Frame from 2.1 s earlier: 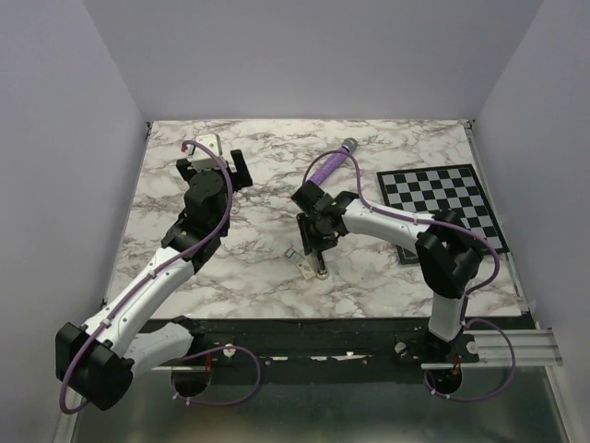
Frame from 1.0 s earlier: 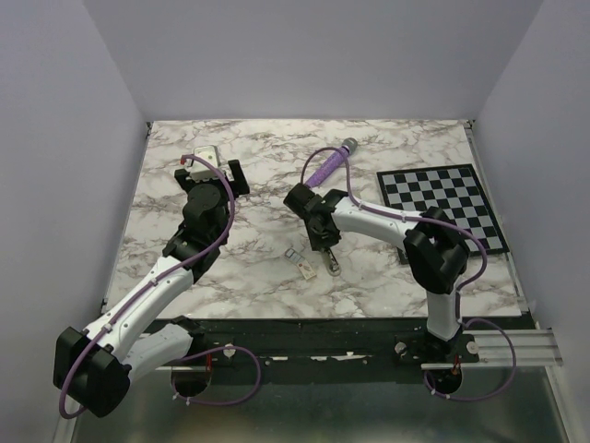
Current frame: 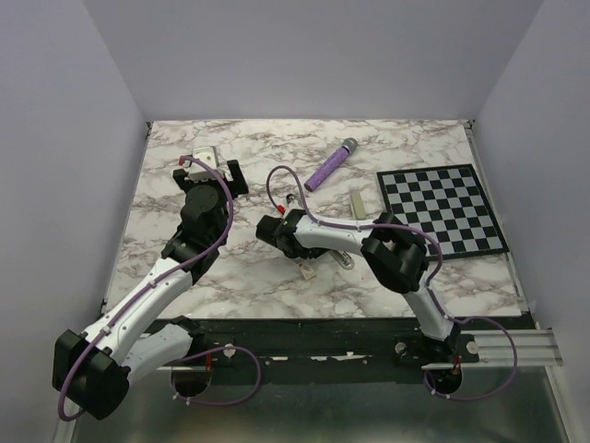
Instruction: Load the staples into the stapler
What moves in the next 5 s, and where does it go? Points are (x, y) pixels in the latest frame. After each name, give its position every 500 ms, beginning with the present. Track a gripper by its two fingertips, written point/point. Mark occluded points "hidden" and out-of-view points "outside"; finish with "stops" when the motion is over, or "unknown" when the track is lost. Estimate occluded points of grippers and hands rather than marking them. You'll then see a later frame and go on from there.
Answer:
black and metal stapler: (321, 232) (322, 231) (322, 231) (322, 231) (322, 231) (322, 231) (320, 231) (314, 231) (308, 231) stops
robot's right gripper: (331, 245)/(335, 242) (333, 244)/(336, 242) (324, 242)/(326, 240) (354, 241)/(358, 240) (349, 249)/(358, 248) (347, 241)/(362, 238) (325, 239)/(345, 234) (319, 243)/(326, 241) (309, 243)/(315, 240) (311, 223)/(336, 217) (340, 236)/(361, 235)

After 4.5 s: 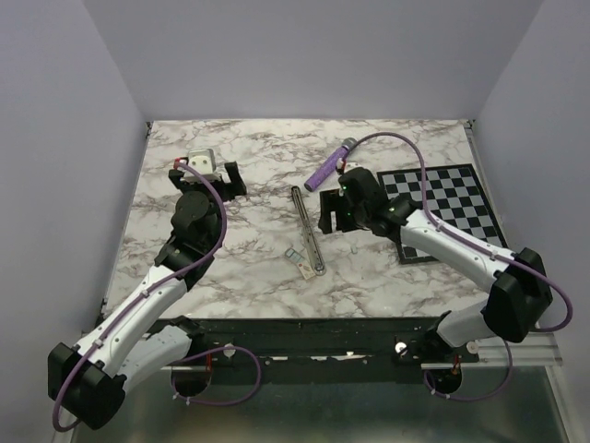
robot's right gripper: (321, 224)/(345, 219) (344, 241)/(362, 240) (348, 244)/(357, 243) (350, 247)/(358, 245) (352, 246)/(355, 245) (351, 237)/(354, 237) (320, 233)/(323, 232) (311, 241)/(314, 240) (312, 243)/(315, 242) stops

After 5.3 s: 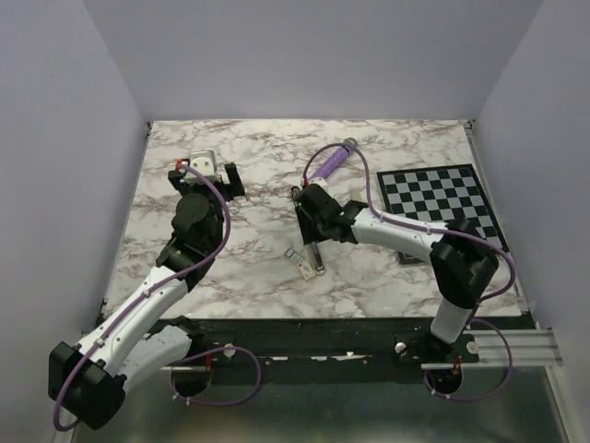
black and metal stapler: (308, 231) (308, 231) (308, 231) (309, 230) (315, 229) (318, 227) (320, 225) (323, 225) (326, 226) stops
robot's left gripper: (196, 166)/(231, 162) (198, 166)/(232, 162) (225, 172)/(257, 170) (269, 231)/(297, 228) (290, 241)/(314, 237) (305, 240)/(318, 236) (314, 235)/(322, 233) (321, 232)/(325, 230) (321, 230)/(324, 229) (321, 230)/(323, 229) (317, 227)/(319, 225)
robot's right gripper: (307, 235)/(324, 230) (298, 205)/(316, 200) (290, 205)/(308, 199) (297, 202)/(302, 200) (302, 194)/(307, 192) (304, 187)/(309, 185) (309, 184)/(314, 183) (314, 184)/(319, 183) (321, 189)/(326, 189) (321, 204)/(327, 203) (321, 231)/(323, 231)

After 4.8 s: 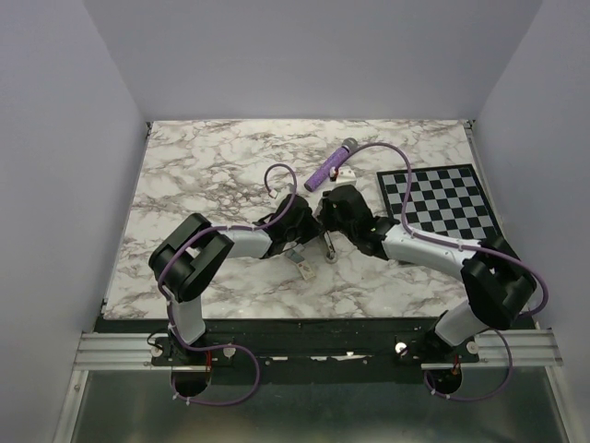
black and metal stapler: (326, 232) (321, 228) (316, 226) (313, 227) (315, 227) (315, 228) (316, 228) (323, 225) (338, 220) (352, 215) (352, 214)
robot's left gripper: (320, 230)/(323, 228) (315, 228)/(319, 225) (309, 232)/(317, 227) (299, 236)/(311, 230) (289, 232)/(306, 223) (212, 175)/(243, 163) (180, 183)/(215, 172) (176, 181)/(211, 171) (176, 181)/(211, 171) (176, 181)/(212, 171) (170, 182)/(206, 170)
robot's right gripper: (321, 213)/(326, 212) (324, 242)/(325, 242) (323, 239)/(324, 239) (325, 238)/(332, 236) (313, 231)/(337, 225) (306, 235)/(328, 229) (316, 243)/(325, 241) (317, 244)/(325, 242) (320, 240)/(329, 238) (351, 232)/(360, 231) (354, 213)/(380, 211)

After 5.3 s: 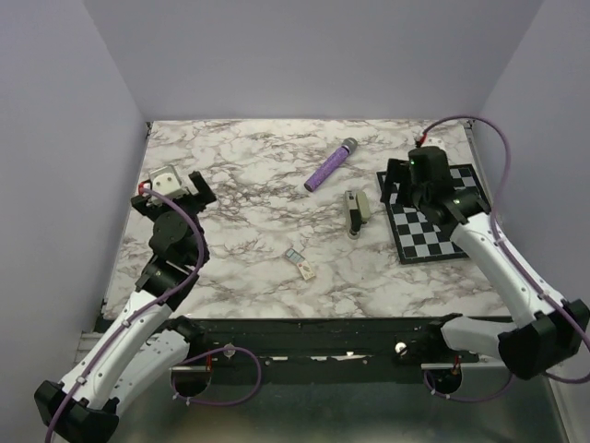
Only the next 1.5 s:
robot's left gripper: (156, 186)/(192, 171) (117, 204)/(151, 182) (117, 207)/(152, 187) (131, 198)/(167, 182)
robot's right gripper: (385, 190)/(417, 193) (449, 202)/(484, 216) (455, 211)/(490, 224) (456, 210)/(491, 221)

